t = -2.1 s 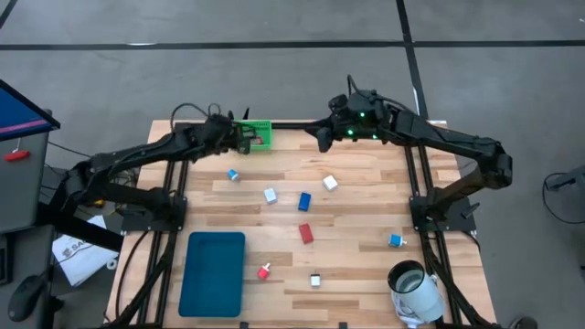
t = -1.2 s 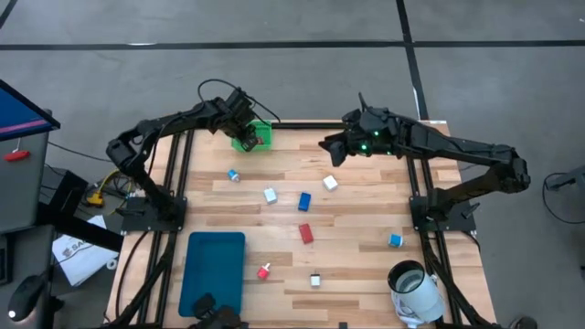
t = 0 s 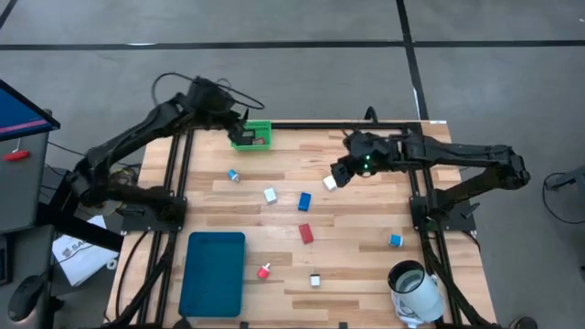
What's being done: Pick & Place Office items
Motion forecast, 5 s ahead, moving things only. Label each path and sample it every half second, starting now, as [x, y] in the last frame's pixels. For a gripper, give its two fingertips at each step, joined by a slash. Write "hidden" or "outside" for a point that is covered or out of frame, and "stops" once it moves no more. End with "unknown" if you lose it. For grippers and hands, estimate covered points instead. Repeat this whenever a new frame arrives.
blue toy brick: [304, 201] [304, 201] [304, 201] [305, 202] [307, 203] [308, 203] [309, 203] [310, 203] hidden hidden [272, 252]
robot's left gripper: [242, 117]/[247, 122] [241, 139]/[246, 145] [242, 142]/[246, 149] [243, 145]/[247, 152] [243, 146]/[247, 152] [244, 145]/[248, 152] [245, 145]/[249, 152] [245, 145]/[249, 152] [245, 147]/[249, 154] [239, 165]/[240, 174] [266, 188]/[264, 199]
robot's right gripper: [331, 167]/[337, 162] [306, 200]/[318, 198] [300, 198]/[313, 196] [300, 205]/[313, 202] [305, 204]/[318, 201] [303, 204]/[316, 201] [305, 202]/[318, 200] [307, 205]/[319, 202] [305, 210]/[312, 208] [291, 223]/[296, 220] [283, 228]/[286, 226]

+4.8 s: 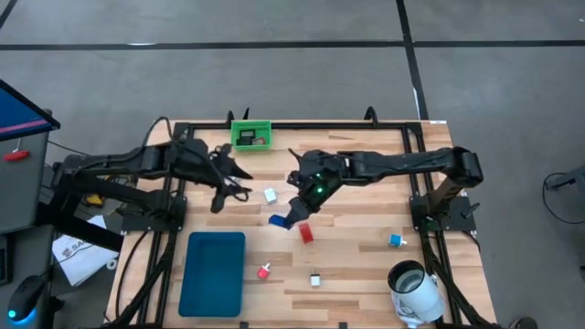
blue toy brick: [280, 221] [261, 297] [260, 299] [260, 301] [260, 302] hidden hidden hidden hidden hidden hidden
small red and white stamp: [263, 271] [258, 265] stops
robot's left gripper: [254, 180]/[253, 191] [265, 191]/[263, 204] [247, 188]/[246, 200] [243, 199]/[241, 211] [246, 245]/[242, 258] [257, 279]/[257, 293] [258, 298]/[259, 311] [262, 293]/[264, 306] stops
robot's right gripper: [284, 225]/[288, 223] [289, 225]/[291, 224] [308, 213]/[311, 210] [314, 220]/[322, 213] [323, 228]/[332, 218] [338, 235]/[346, 223] [349, 236]/[357, 223] [351, 240]/[359, 227] stops

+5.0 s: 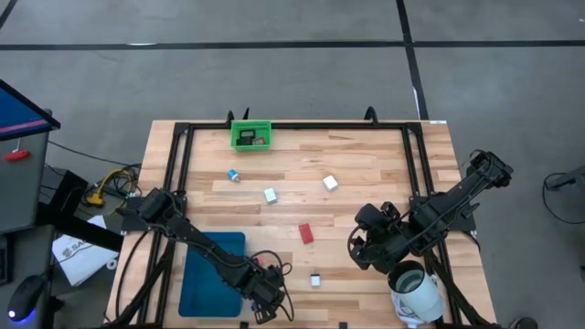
blue toy brick: hidden hidden hidden hidden hidden hidden [250, 139] [257, 138] [262, 137] hidden [264, 135]
robot's left gripper: [263, 292]/[266, 304] [263, 293]/[266, 304] [265, 295]/[267, 299] [275, 286]/[276, 288] [268, 177]/[271, 179] [246, 118]/[248, 119] [254, 132]/[256, 133] [257, 127]/[261, 129] [268, 130]/[276, 136] [292, 195]/[290, 210] [298, 219]/[289, 234]
robot's right gripper: [350, 240]/[358, 228] [349, 240]/[358, 228] [349, 240]/[358, 228] [349, 240]/[358, 229] [349, 244]/[359, 233] [342, 226]/[354, 220] [336, 212]/[349, 209] [336, 212]/[348, 209] [337, 216]/[350, 212] [340, 222]/[352, 215] [349, 241]/[360, 234]

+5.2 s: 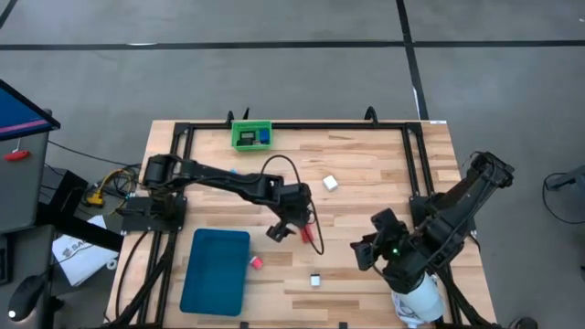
red toy brick: [306, 233] [306, 233] [306, 233] [305, 233] [304, 217] [289, 167] [263, 129] [258, 133] [253, 137] hidden [255, 136]
robot's left gripper: [305, 219]/[295, 234] [312, 224]/[301, 238] [312, 228]/[301, 241] [308, 231]/[301, 240] [306, 228]/[302, 236] [288, 160]/[291, 167] [253, 121]/[259, 126] [248, 130]/[254, 135] [249, 129]/[255, 134] [256, 133]/[261, 139] [237, 157]/[244, 162]
robot's right gripper: [351, 245]/[362, 239] [349, 248]/[359, 242] [348, 248]/[359, 244] [348, 248]/[359, 244] [348, 248]/[359, 243] [347, 238]/[357, 234] [346, 219]/[357, 215] [346, 207]/[357, 203] stops

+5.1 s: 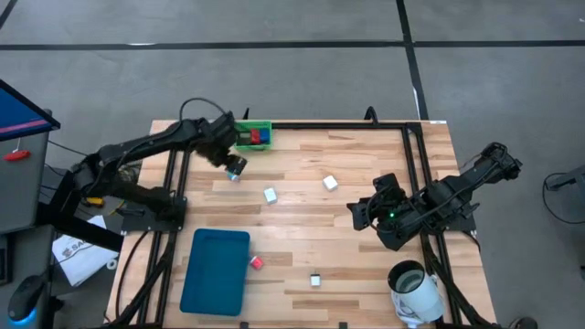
small blue and white stamp: [233, 175] hidden hidden hidden hidden hidden [246, 181] [246, 181] [247, 181] hidden hidden
robot's left gripper: [229, 164]/[237, 168] [228, 171]/[235, 175] [225, 171]/[222, 186] [234, 167]/[225, 182] [233, 171]/[226, 183] [228, 180]/[228, 181] [241, 173]/[240, 177] [243, 174]/[240, 187] [249, 177]/[247, 189] stops

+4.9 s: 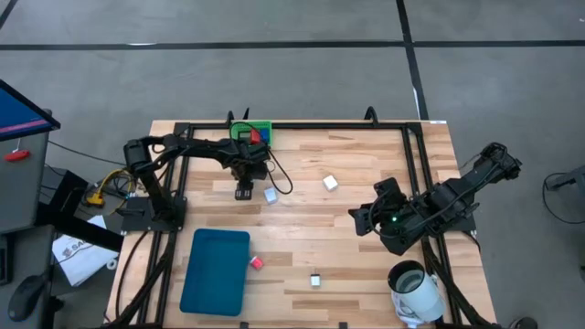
robot's left gripper: [249, 181]/[249, 187] [252, 177]/[252, 183] [245, 183]/[246, 190] [240, 216]/[241, 223] [227, 249]/[228, 256] [229, 264]/[231, 272] [238, 247]/[238, 254] [238, 246]/[238, 253] [239, 245]/[239, 255] [241, 241]/[241, 251] [250, 257]/[248, 269]
robot's right gripper: [349, 211]/[360, 207] [349, 211]/[360, 206] [349, 212]/[360, 206] [350, 216]/[361, 210] [352, 222]/[362, 214] stops

